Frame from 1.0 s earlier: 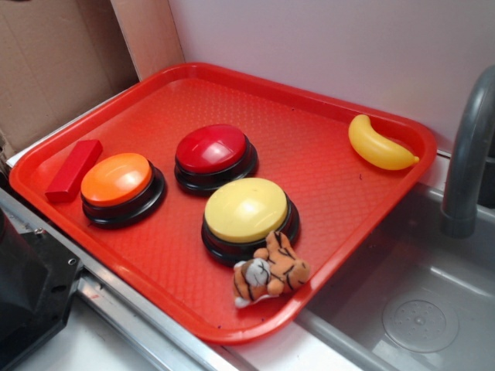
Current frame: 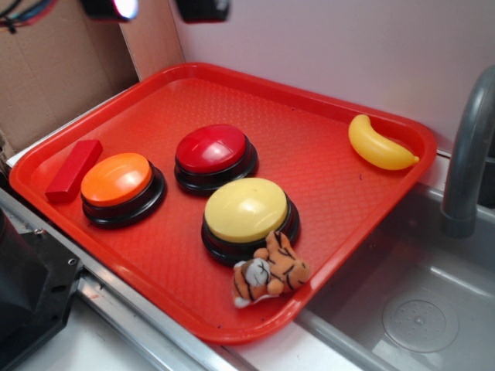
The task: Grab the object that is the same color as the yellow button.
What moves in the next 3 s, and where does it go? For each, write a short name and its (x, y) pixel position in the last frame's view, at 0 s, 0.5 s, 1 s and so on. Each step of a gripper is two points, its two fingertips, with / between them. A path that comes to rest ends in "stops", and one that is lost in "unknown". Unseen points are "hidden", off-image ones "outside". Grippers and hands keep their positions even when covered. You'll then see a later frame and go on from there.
yellow toy banana: (378, 147) (378, 147) (378, 147) (357, 150) (353, 159) (309, 100) (259, 36)
robot's right gripper: (142, 29)/(214, 27) (281, 82)/(354, 72) (323, 138)/(388, 133) (329, 160)/(391, 153) (324, 162)/(367, 158) (290, 93)/(330, 94) outside

